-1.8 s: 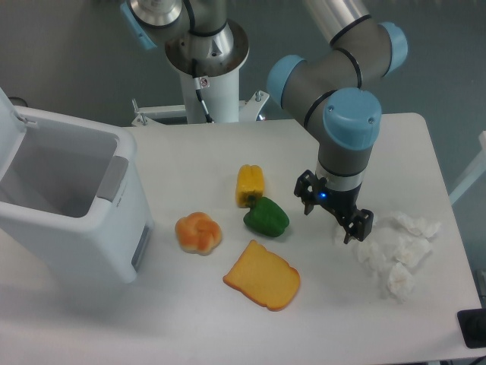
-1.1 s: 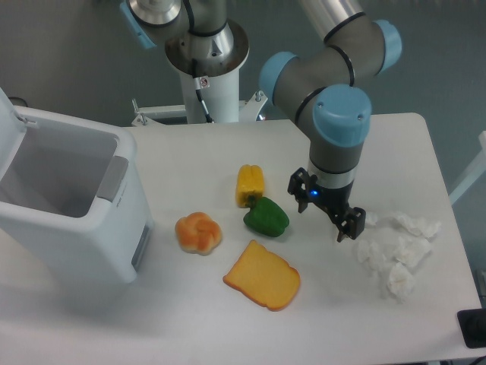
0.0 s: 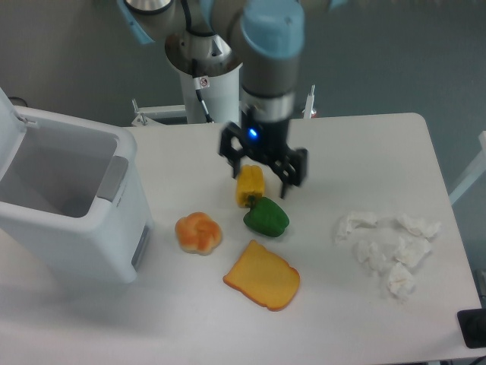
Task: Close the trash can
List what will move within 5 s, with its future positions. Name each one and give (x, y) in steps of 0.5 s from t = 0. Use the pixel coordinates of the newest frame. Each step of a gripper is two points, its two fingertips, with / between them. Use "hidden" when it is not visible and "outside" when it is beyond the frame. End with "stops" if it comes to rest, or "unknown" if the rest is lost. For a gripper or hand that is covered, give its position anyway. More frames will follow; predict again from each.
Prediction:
white trash can lid: (8, 133) (8, 133) (8, 133) (8, 133) (8, 133) (8, 133) (8, 133) (8, 130) (8, 121) (12, 122) (21, 134)
gripper: (286, 197)/(241, 180) (212, 139)/(167, 120) (123, 116)/(81, 92) (60, 99)/(22, 68) (37, 95)/outside (15, 96)/outside (5, 95)/outside (10, 100)/outside (43, 107)/outside (66, 111)/(13, 85) (88, 133)/(34, 108)

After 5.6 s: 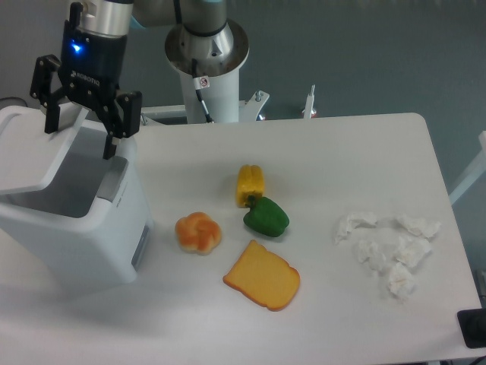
white trash can lid: (32, 148) (41, 155) (47, 163) (48, 164) stops
gripper: (105, 154)/(51, 131) (124, 171)/(71, 150) (142, 189)/(90, 169) (145, 200)/(94, 180) (145, 200)/(94, 180) (145, 200)/(93, 180) (145, 201)/(95, 181) (144, 199)/(93, 179) (146, 203)/(95, 184) (142, 195)/(86, 175) (248, 212)/(188, 201)

